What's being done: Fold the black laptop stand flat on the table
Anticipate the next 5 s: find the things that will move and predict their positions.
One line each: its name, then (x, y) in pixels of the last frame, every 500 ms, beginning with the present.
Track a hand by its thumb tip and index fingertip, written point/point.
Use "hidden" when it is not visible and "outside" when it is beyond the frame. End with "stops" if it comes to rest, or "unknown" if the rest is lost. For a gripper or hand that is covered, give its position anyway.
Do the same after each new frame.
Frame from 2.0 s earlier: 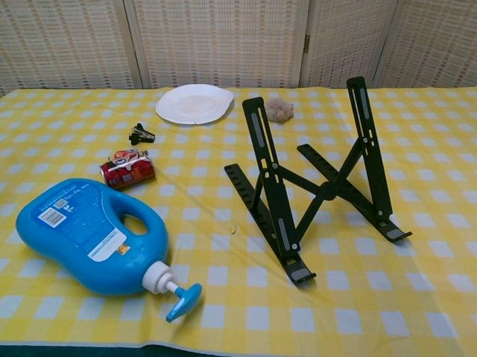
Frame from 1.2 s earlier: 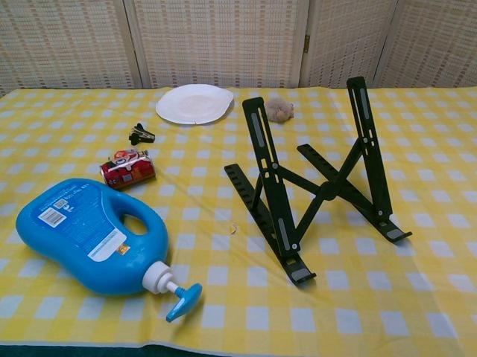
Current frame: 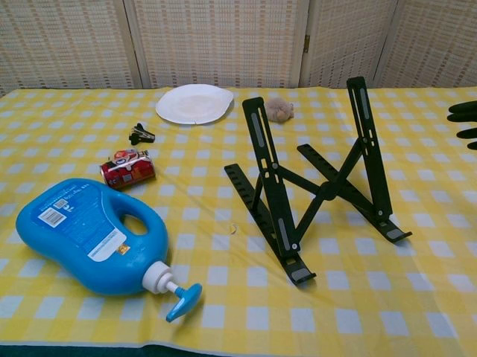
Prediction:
black folding laptop stand: (316, 187) (316, 187) (307, 193) (279, 215) (277, 218) (277, 218) (280, 220) (287, 227) (293, 236) (296, 240) (300, 244)
right robot hand: (476, 150)/(449, 109) (412, 168)/(382, 123) (392, 182)/(366, 149) (384, 210)/(345, 171) (408, 215)/(359, 158) (372, 145)/(338, 102) (367, 134)/(320, 91) (414, 163)/(335, 104) (425, 206)/(339, 141) (409, 220)/(333, 169) (405, 234)/(331, 192)

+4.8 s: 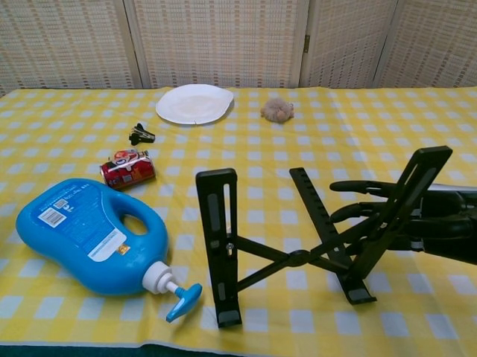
black folding laptop stand: (298, 242) (302, 247) (302, 247) (302, 247) (302, 247) (302, 247) (298, 242) (288, 234) (282, 230) stops
left robot hand: outside outside outside (91, 275)/(154, 155) (155, 278)/(209, 158) (202, 270)/(243, 154) (225, 255)/(254, 145) (218, 227)/(244, 124) (211, 213)/(239, 124) (203, 228)/(234, 147) (208, 240)/(234, 172)
right robot hand: (402, 228)/(331, 187) (409, 245)/(331, 200) (427, 222)/(337, 161) (435, 202)/(338, 128) (400, 196)/(313, 122) (376, 200)/(300, 123) (381, 209)/(305, 129) (384, 216)/(303, 132) (371, 222)/(286, 130) (367, 219)/(284, 124) (369, 213)/(289, 122)

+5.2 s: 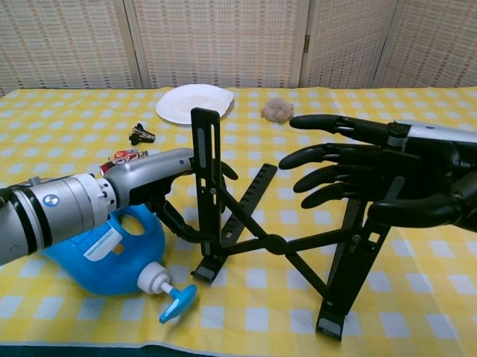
black folding laptop stand: (279, 229) (280, 228) (279, 227) (268, 212) (267, 213) (270, 210) (278, 208) (279, 222) stops
left robot hand: (214, 238)/(236, 178) (214, 237)/(235, 184) (216, 237)/(236, 188) (206, 217)/(225, 178) (187, 196)/(210, 144) (164, 175)/(186, 116) (159, 166)/(183, 105) (156, 155)/(185, 94) (172, 171)/(209, 105) (195, 190)/(235, 126) (192, 194)/(230, 130)
right robot hand: (369, 212)/(290, 122) (362, 213)/(286, 126) (361, 216)/(285, 128) (353, 198)/(281, 112) (347, 181)/(294, 103) (347, 167)/(315, 97) (378, 141)/(363, 72) (420, 123)/(409, 28) (391, 188)/(352, 124) (381, 217)/(350, 176) (365, 220)/(335, 187)

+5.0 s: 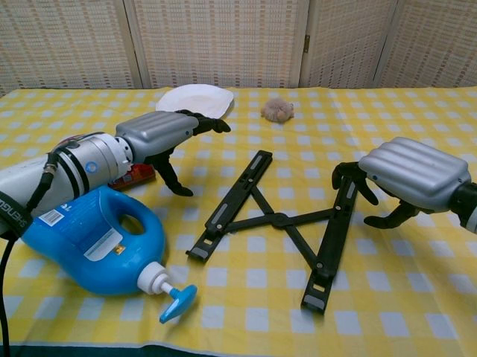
black folding laptop stand: (279, 222) (279, 222) (264, 223) (255, 226) (249, 232) stops
left robot hand: (192, 194)/(230, 130) (190, 198)/(225, 135) (196, 204)/(230, 141) (202, 211)/(236, 148) (212, 218)/(247, 153) (211, 208)/(244, 140) (185, 180)/(212, 109) (165, 172)/(191, 103) (156, 172)/(180, 103) (155, 172)/(178, 102) (152, 166)/(175, 96)
right robot hand: (365, 220)/(335, 187) (353, 217)/(325, 187) (336, 215)/(307, 185) (321, 214)/(292, 184) (303, 218)/(274, 188) (293, 219)/(258, 180) (299, 244)/(241, 188) (290, 251)/(220, 207) (282, 252)/(209, 218) (274, 248)/(214, 223) (272, 237)/(219, 207)

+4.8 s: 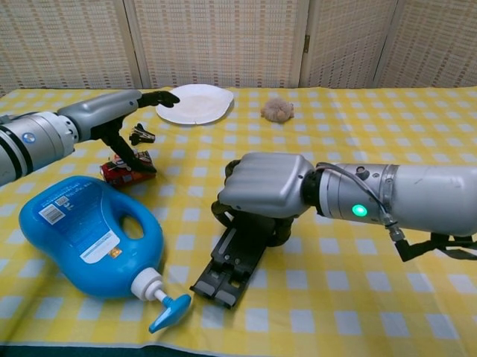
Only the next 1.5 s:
left robot hand: (156, 171)/(179, 100) (146, 159)/(168, 89) (86, 127)/(98, 45) outside
right robot hand: (269, 242)/(226, 225) (277, 229)/(208, 181) (397, 165)/(345, 88) outside

